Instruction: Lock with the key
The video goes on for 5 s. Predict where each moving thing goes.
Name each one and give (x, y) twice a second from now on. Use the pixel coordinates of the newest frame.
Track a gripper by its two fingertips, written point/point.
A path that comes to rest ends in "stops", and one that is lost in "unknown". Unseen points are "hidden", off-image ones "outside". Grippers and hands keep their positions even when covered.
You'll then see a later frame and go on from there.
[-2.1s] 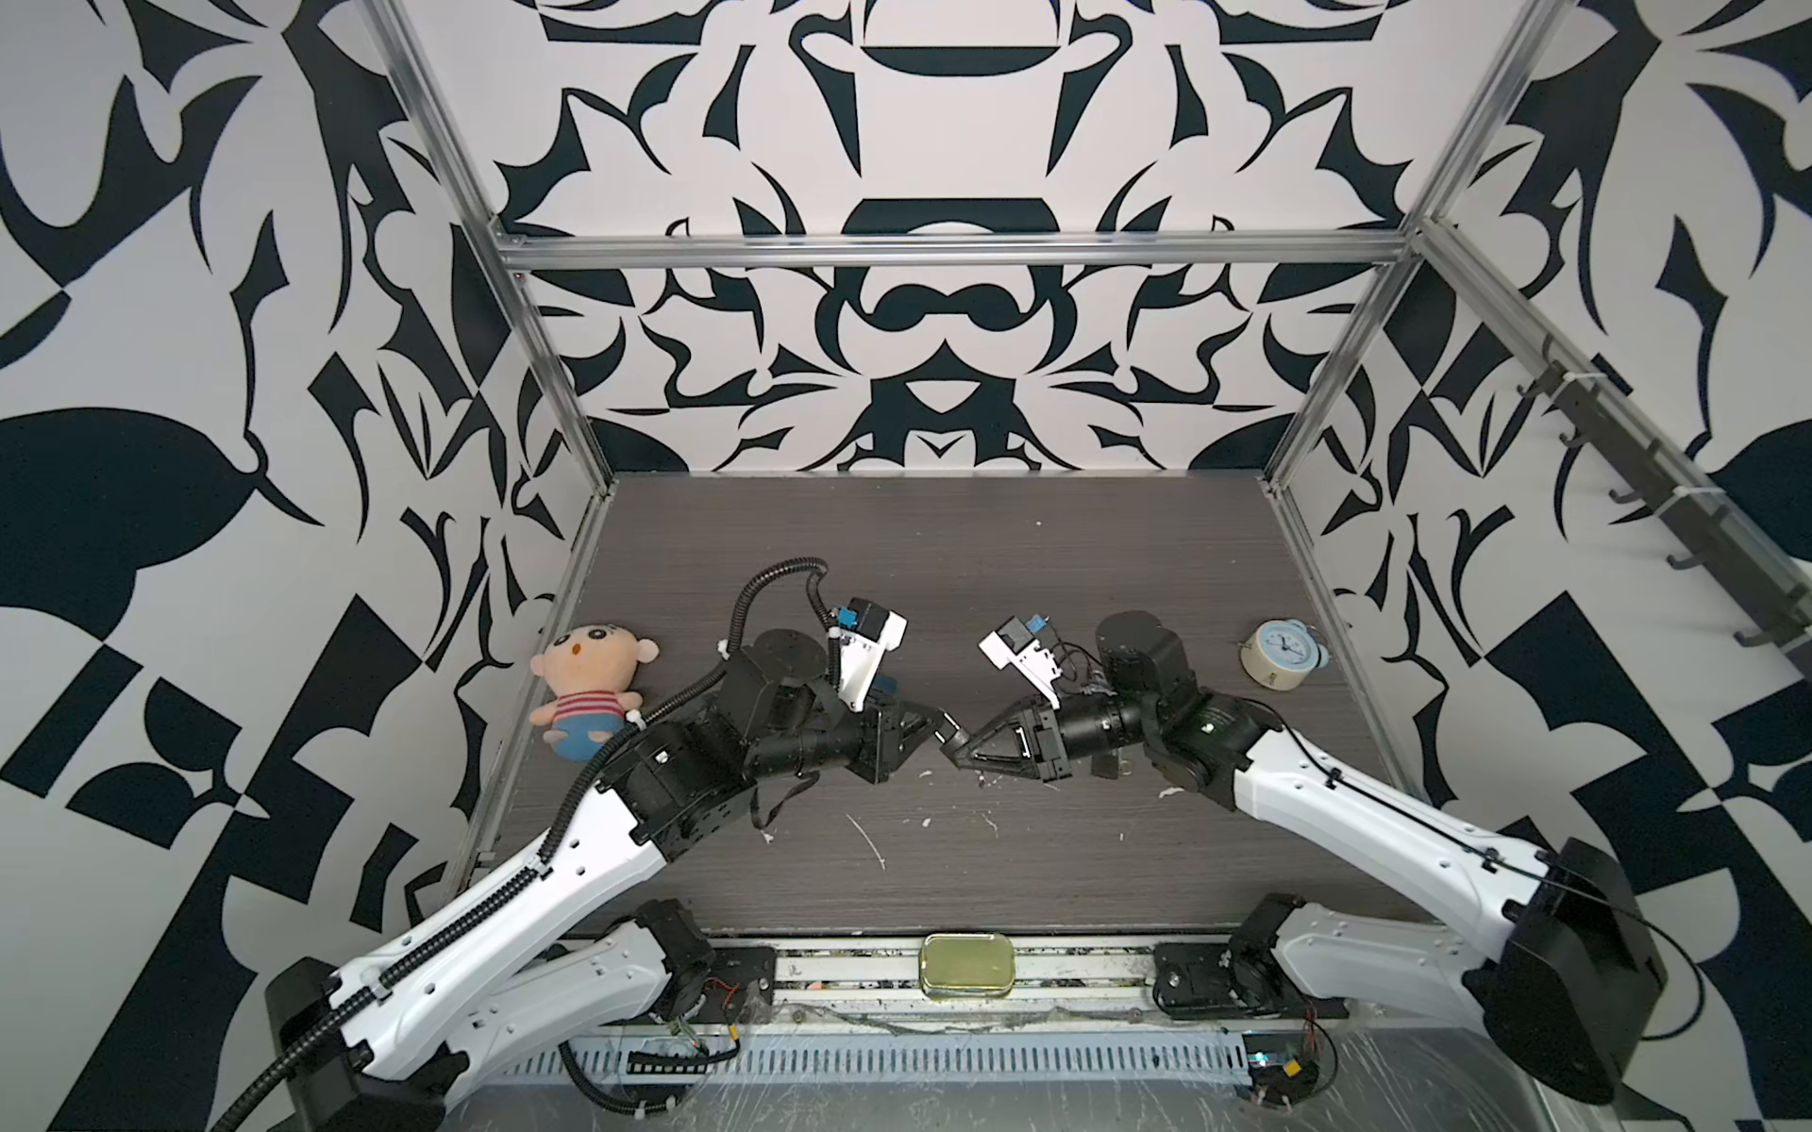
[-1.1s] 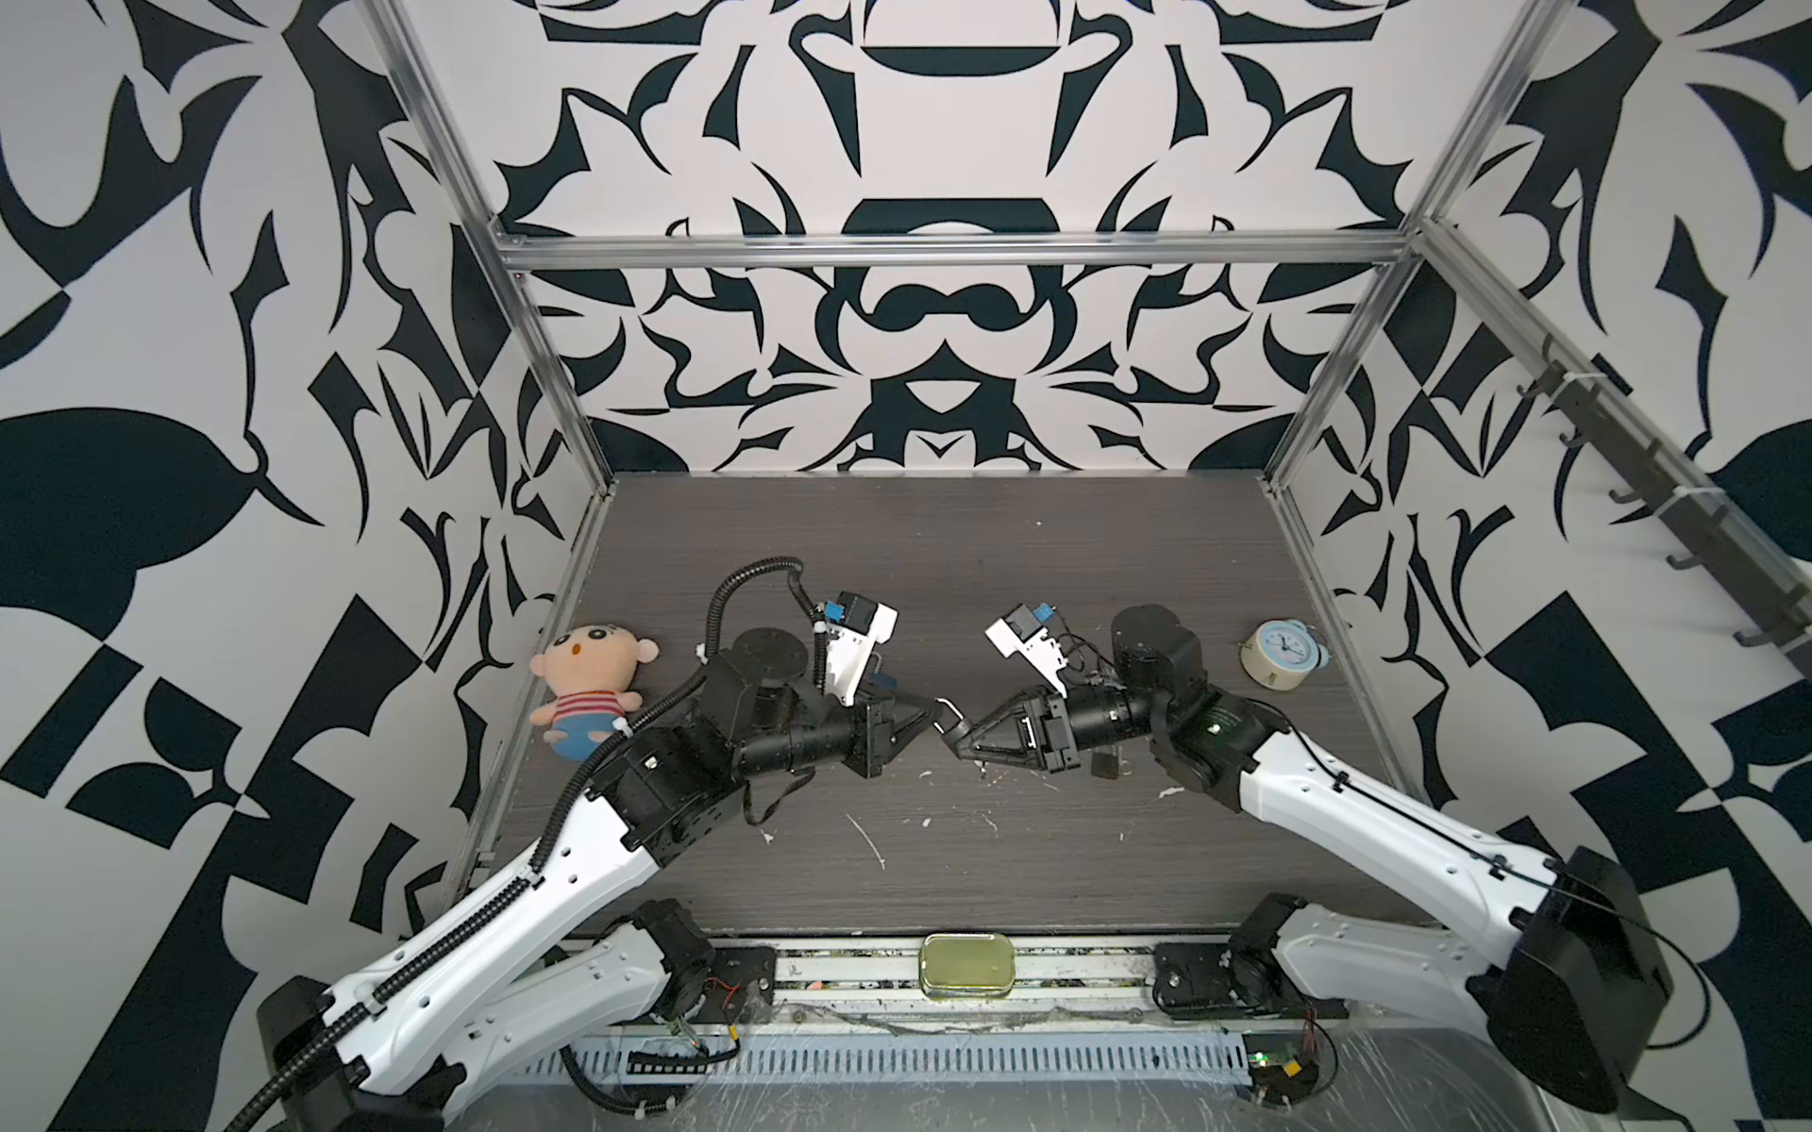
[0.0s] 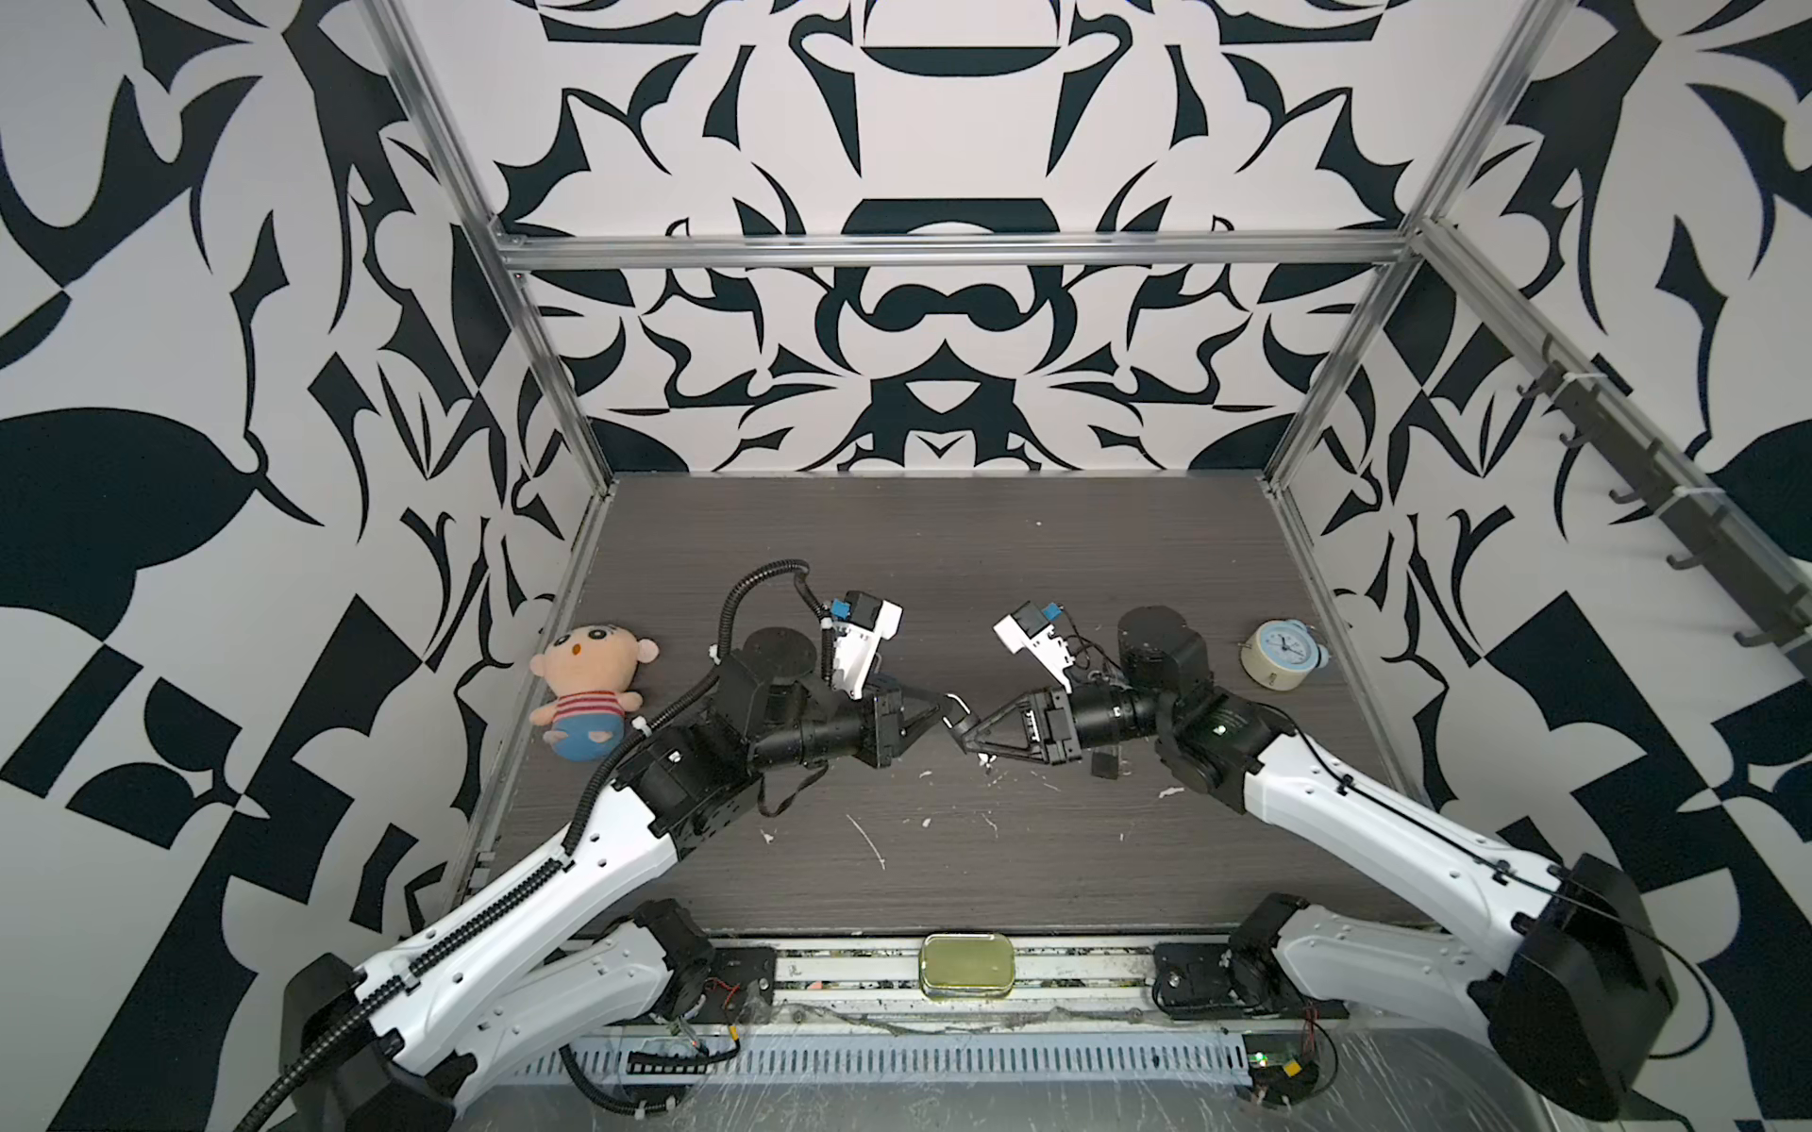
small black padlock: (960, 719) (962, 723) (963, 726) (961, 729) (958, 728) (947, 720) (939, 707) stops
small silver key: (982, 756) (984, 758) (985, 760) (983, 761) (981, 758) (972, 748) (963, 739) stops
robot's left gripper: (952, 710)/(954, 711) (959, 720)/(961, 720) (958, 725)/(960, 726) (958, 729)/(960, 730) (957, 730)/(959, 730) (943, 719)/(945, 719) (929, 697)/(933, 698) (925, 704)/(939, 708) (909, 680)/(929, 684) (929, 685)/(936, 686) (934, 689)/(935, 689)
robot's right gripper: (964, 737)/(964, 737) (968, 739)/(968, 739) (966, 740)/(966, 740) (963, 743)/(964, 743) (959, 739)/(960, 740) (952, 730)/(952, 730) (943, 716)/(942, 715) stops

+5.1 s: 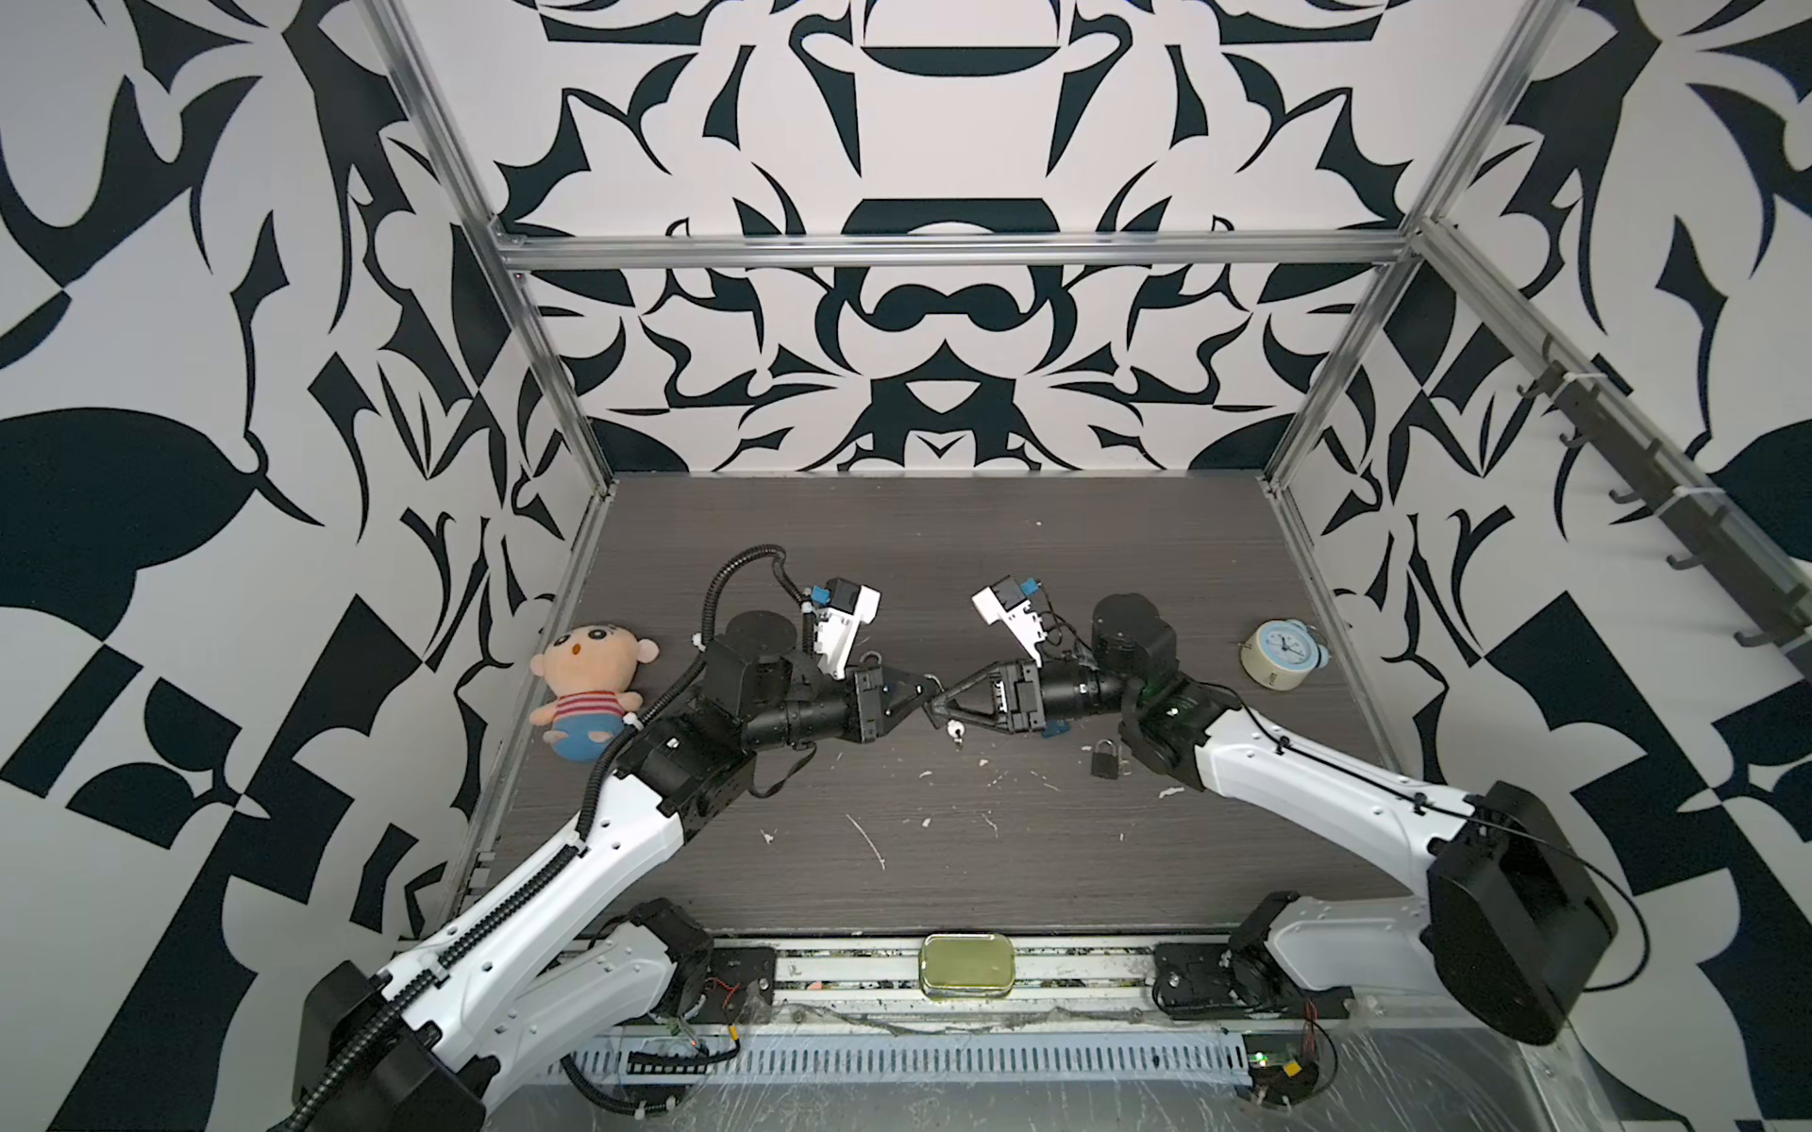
small black padlock: (934, 699) (930, 693) (926, 681) (928, 674) (911, 659) (909, 657) (939, 686) (979, 725) (1020, 765) (1033, 778) (1033, 778)
small silver key: (954, 730) (947, 719) (943, 707) (943, 699) (939, 691) (956, 691) hidden hidden hidden hidden hidden
robot's left gripper: (932, 687)/(934, 687) (922, 680)/(924, 679) (918, 666)/(920, 666) (920, 659)/(921, 659) (912, 652)/(914, 651) (892, 633)/(894, 632) (967, 710)/(970, 709) (1022, 754)/(1024, 754) (1033, 765)/(1037, 764) (1008, 760)/(1027, 755) (970, 720)/(991, 715)
robot's right gripper: (934, 704)/(935, 701) (966, 679)/(968, 679) (948, 699)/(950, 698) (940, 700)/(941, 700) (938, 692)/(938, 692) (948, 710)/(949, 710) (1049, 699)/(1050, 699) (1075, 743)/(1076, 743) (1080, 752)/(1081, 752) (1079, 762)/(1080, 762) (1061, 771)/(1061, 771)

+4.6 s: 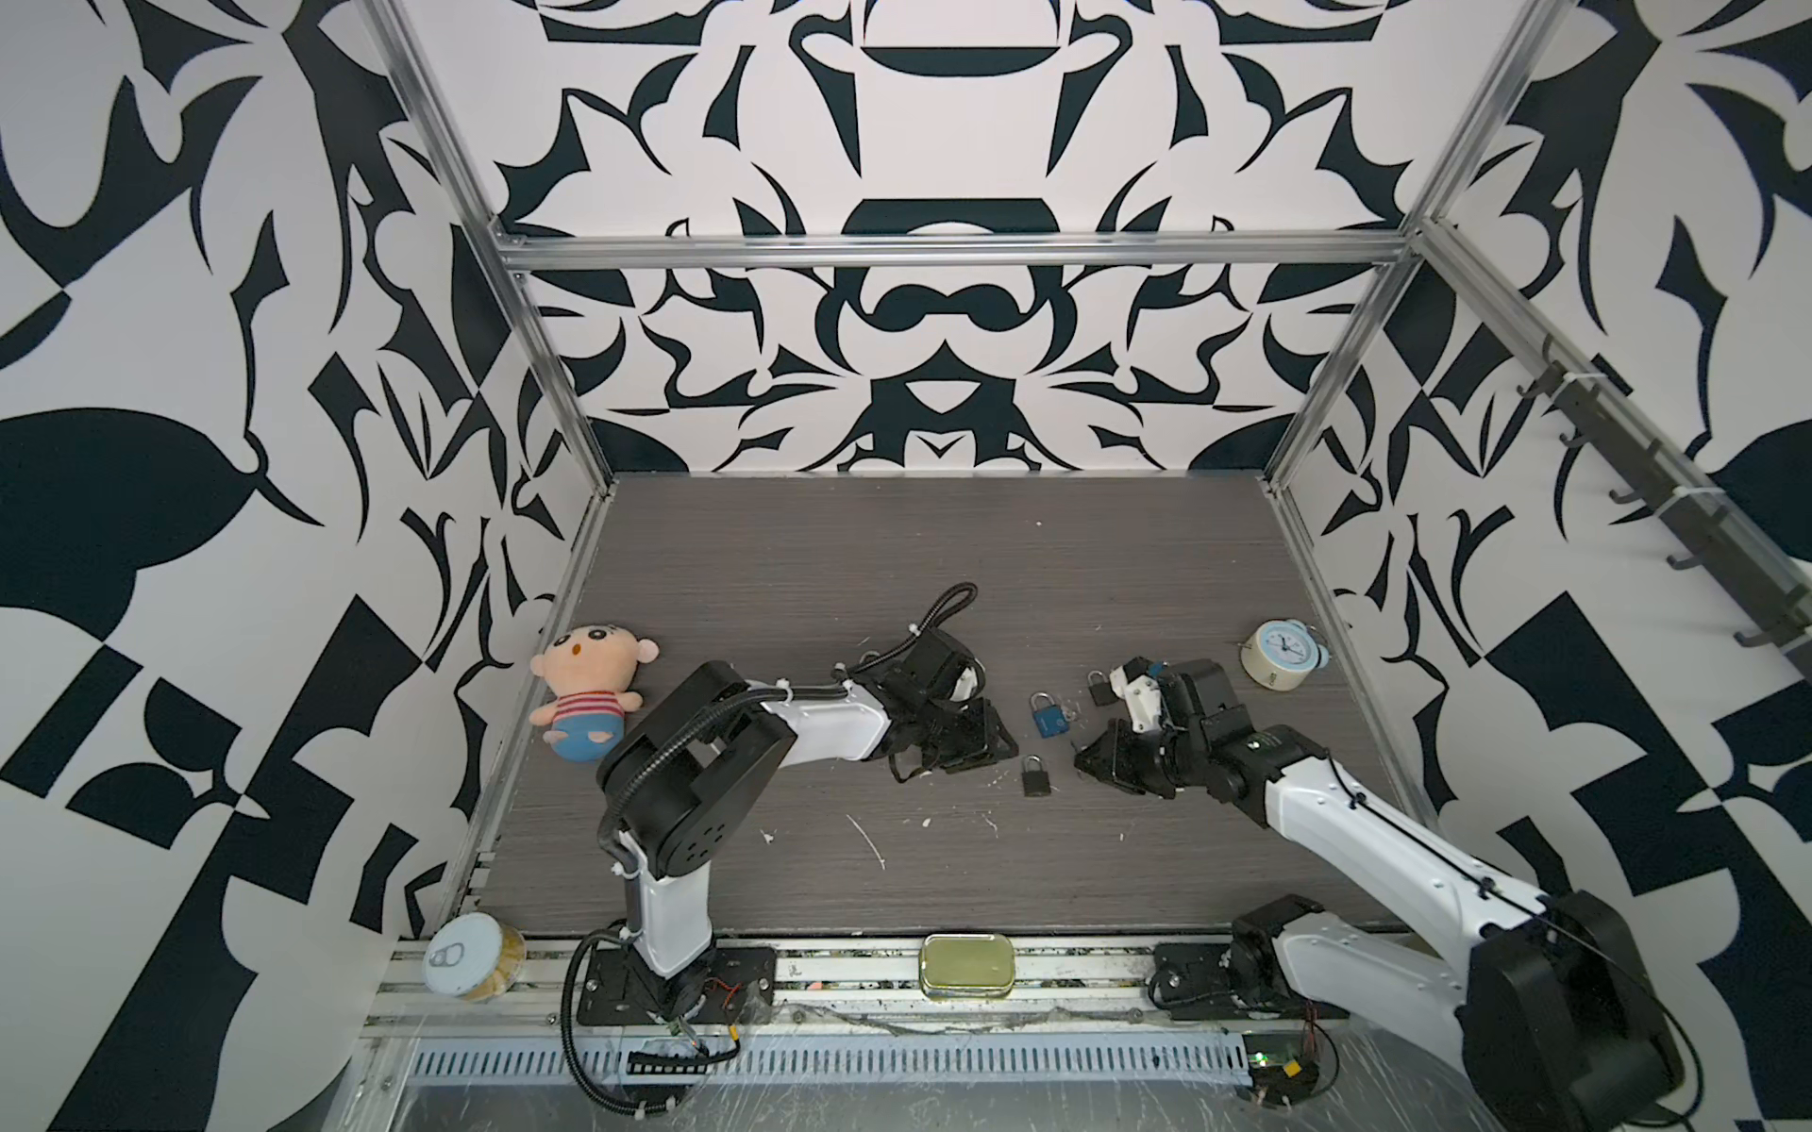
robot's left gripper: (998, 756)/(1017, 749) (964, 714)/(986, 709) (942, 725)/(964, 720) (934, 719)/(955, 714) (824, 693)/(851, 679) (782, 703)/(807, 684) (787, 710)/(810, 691) (786, 710)/(810, 691) (787, 711)/(810, 692) (801, 715)/(821, 697) (823, 702)/(839, 687)
robot's right gripper: (1076, 762)/(1078, 762) (1059, 775)/(1060, 776) (1049, 783)/(1057, 786) (1060, 776)/(1071, 780) (968, 721)/(997, 717) (866, 680)/(912, 674) (867, 679)/(908, 674) (875, 689)/(907, 683) (877, 693)/(900, 688) (880, 698)/(903, 690) (876, 712)/(898, 703)

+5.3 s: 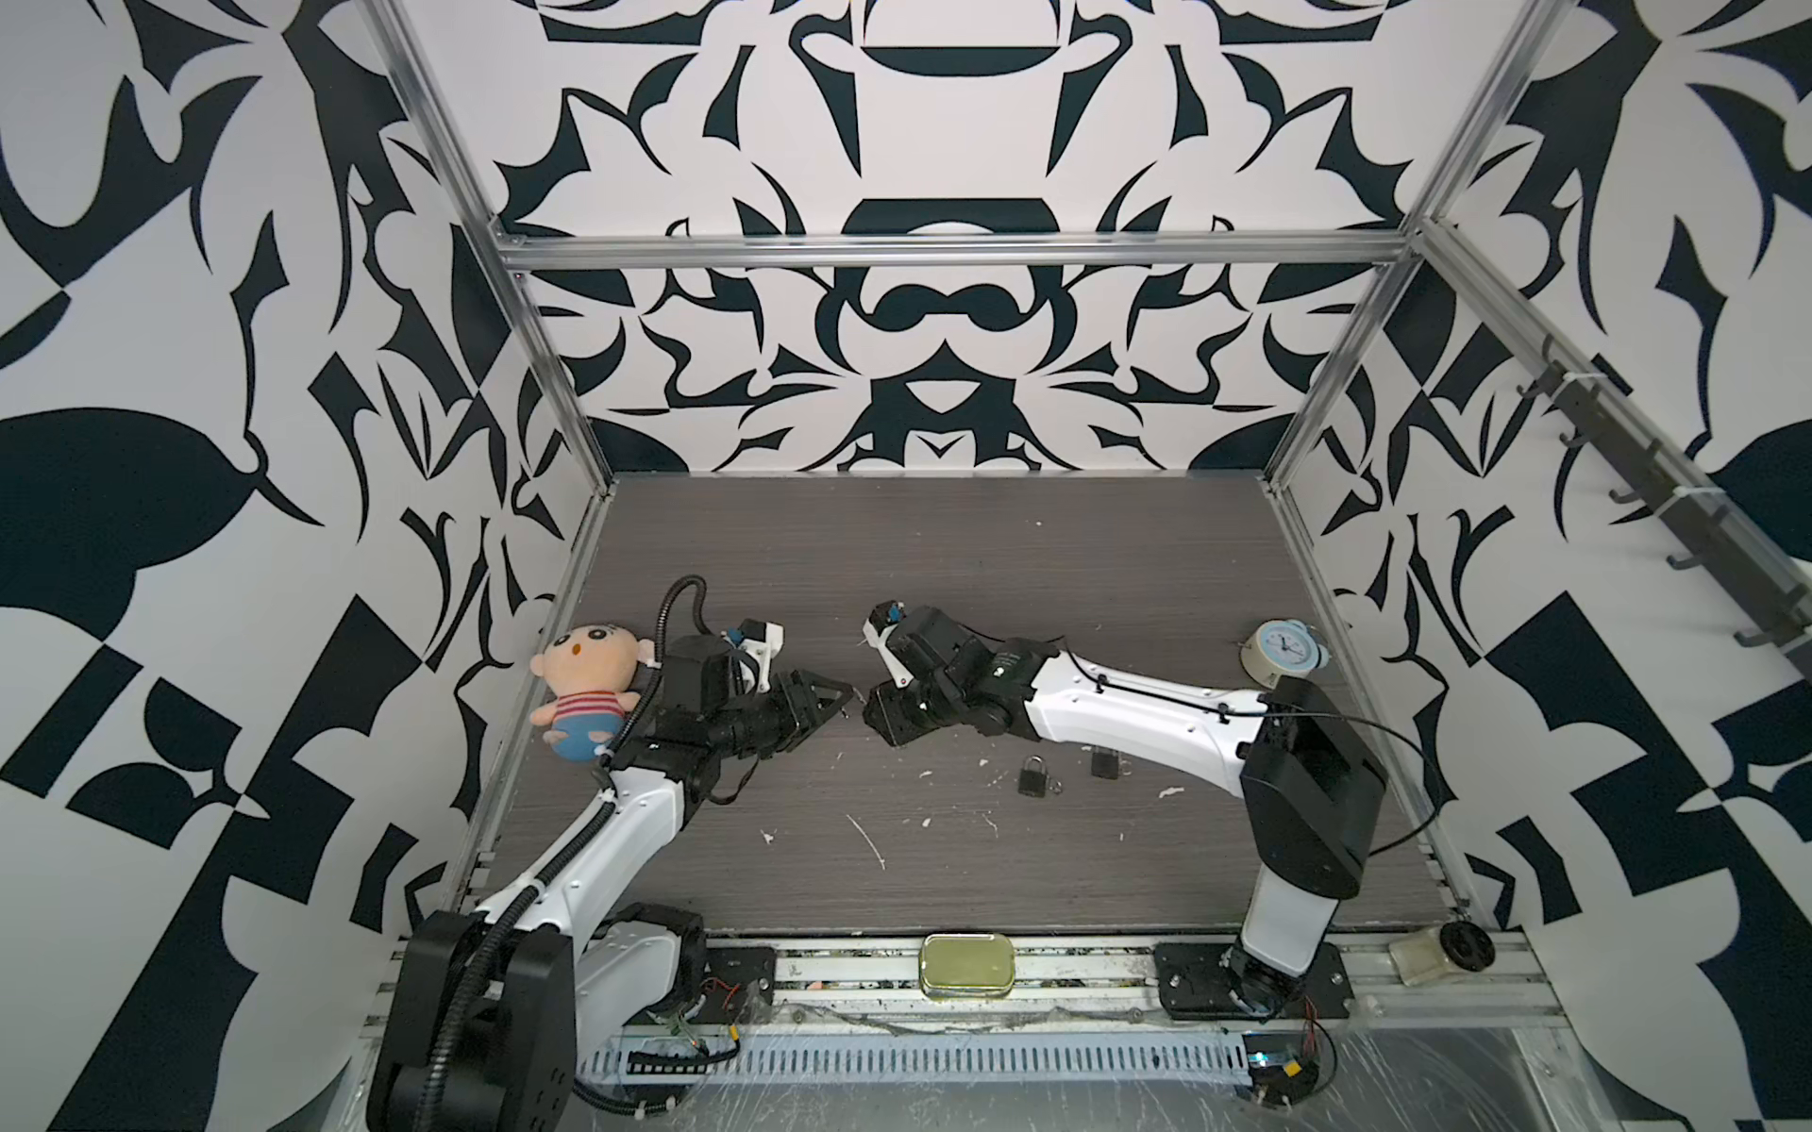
robot's left gripper: (837, 704)/(852, 690) (848, 704)/(858, 695) (855, 699)/(857, 697) (845, 685)/(847, 683) (847, 674)/(848, 672) (850, 672)/(852, 670) (848, 669)/(850, 667) (835, 666)/(857, 659) (863, 686)/(877, 685) stops
robot's right gripper: (868, 715)/(890, 706) (866, 717)/(888, 708) (866, 717)/(888, 707) (863, 715)/(897, 699) (849, 729)/(880, 707) (854, 709)/(874, 695) (857, 701)/(864, 696) (891, 727)/(895, 723) stops

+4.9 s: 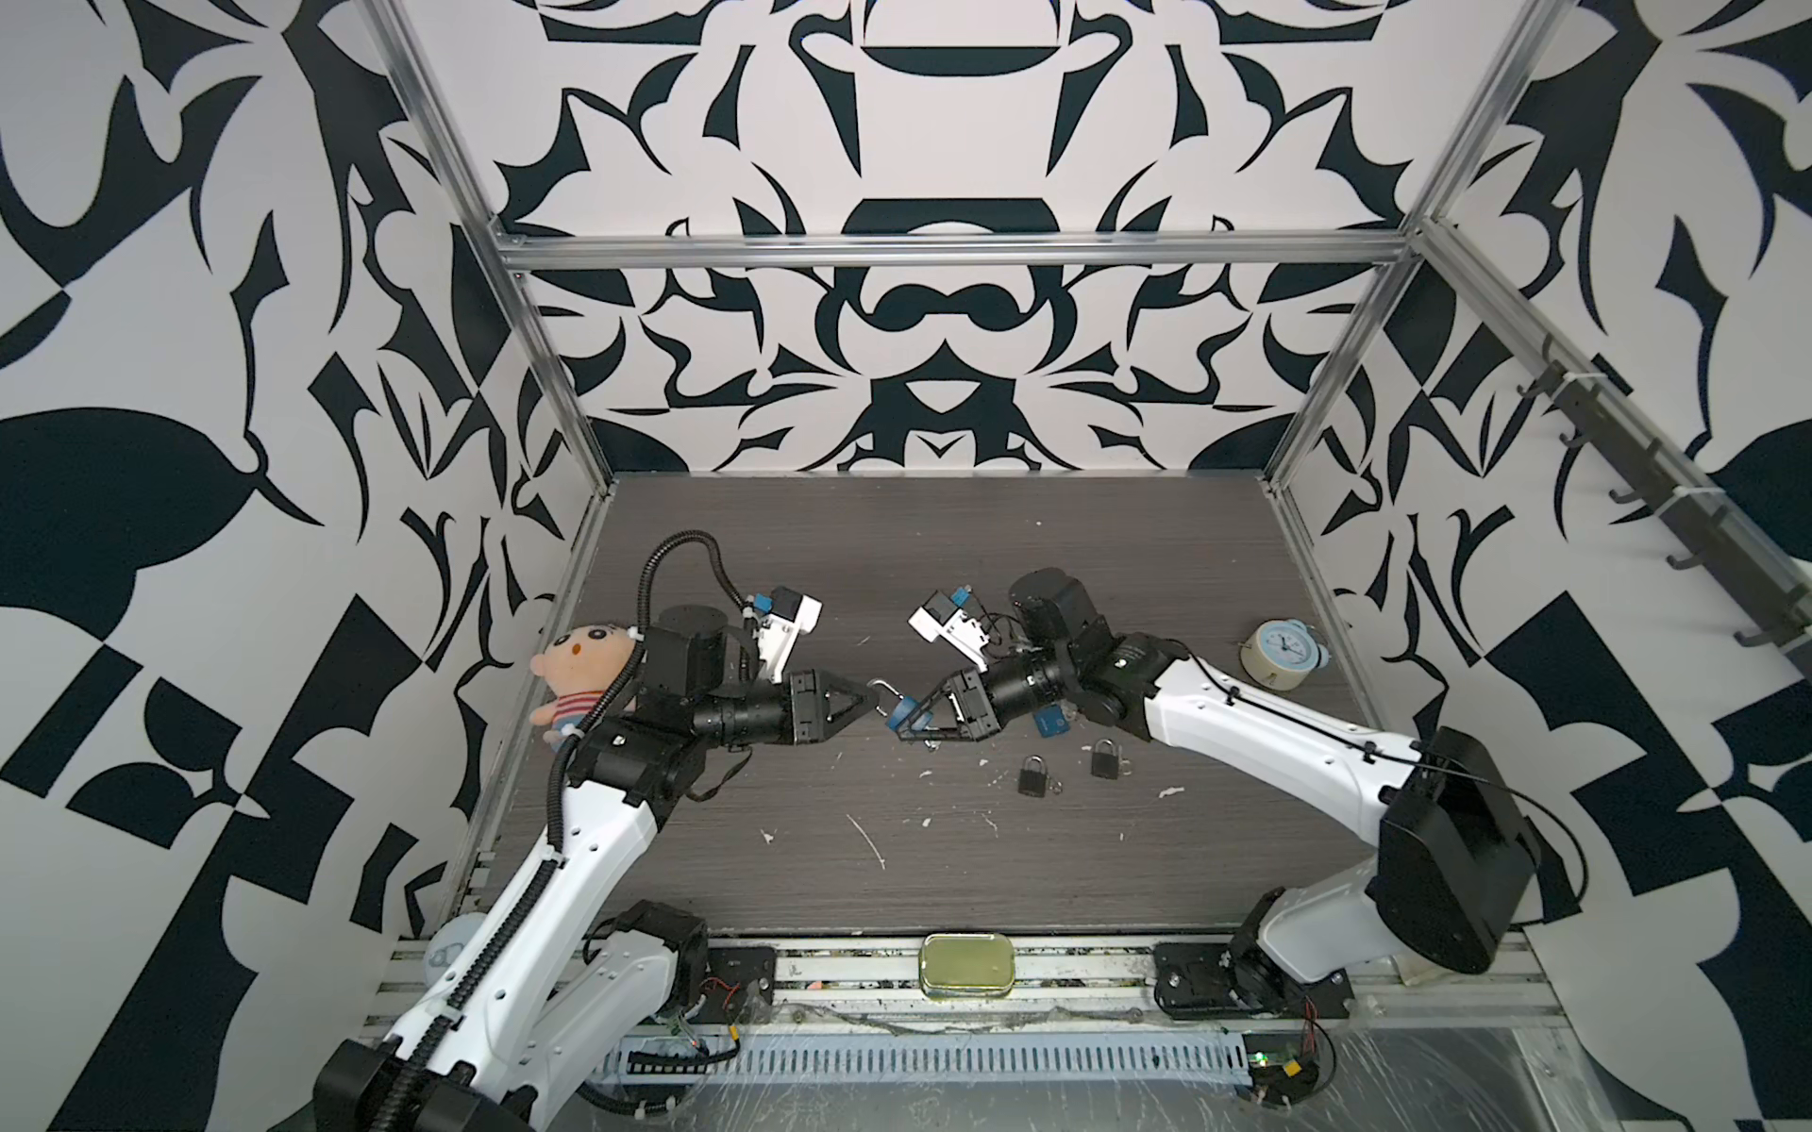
robot's left gripper: (866, 699)/(877, 698) (870, 690)/(879, 689) (877, 694)/(878, 693) (878, 692)/(880, 692) (882, 695)/(883, 695) (890, 696)/(891, 696) (898, 714)/(900, 714) (898, 717)/(901, 716) (884, 700)/(887, 699) (886, 689)/(896, 687) (885, 678)/(889, 677)

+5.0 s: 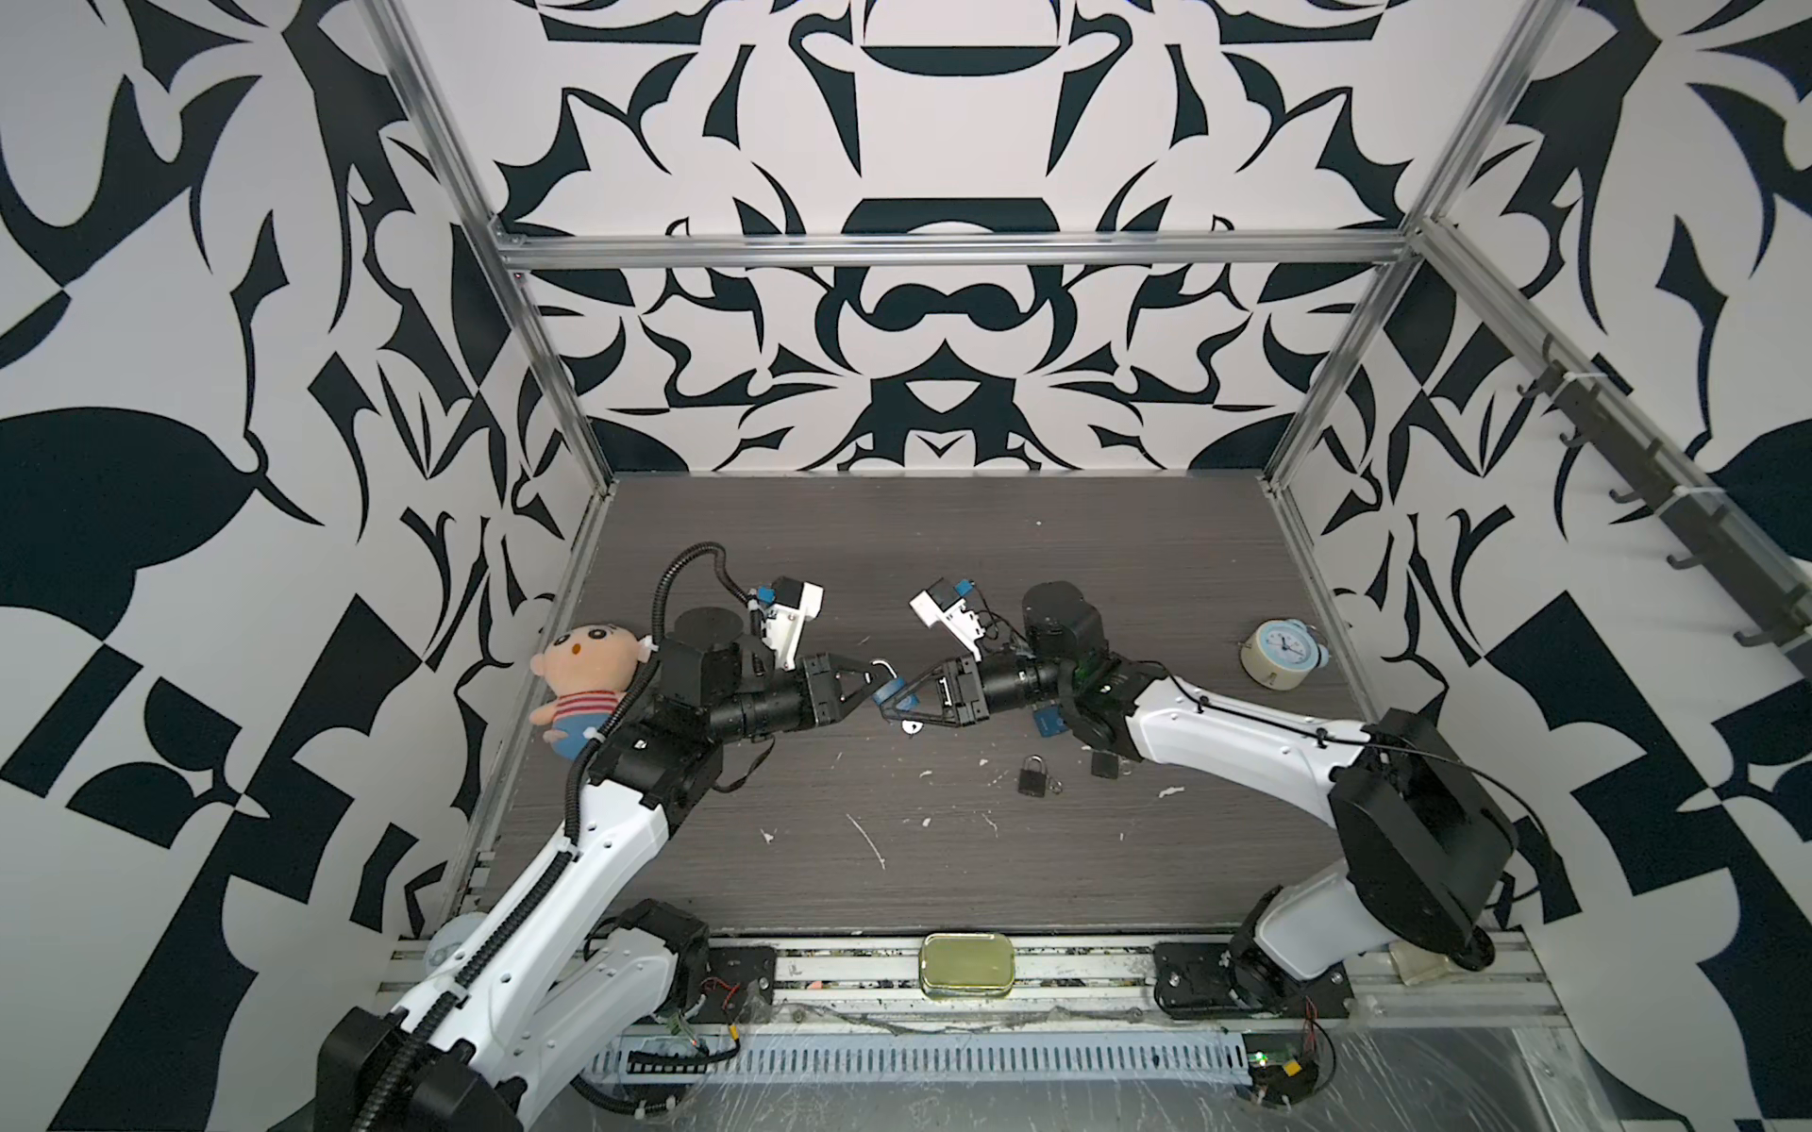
robot's left gripper: (885, 678)/(889, 677) (884, 684)/(886, 683) (879, 688)/(881, 688) (870, 690)/(872, 689) (866, 672)/(868, 670) (867, 667)/(869, 665) (867, 664)/(869, 663) (860, 655)/(862, 654) stops
robot's right gripper: (881, 713)/(882, 713) (881, 718)/(882, 719) (890, 709)/(895, 710) (915, 688)/(920, 689) (903, 717)/(907, 717) (896, 719)/(902, 719) stops

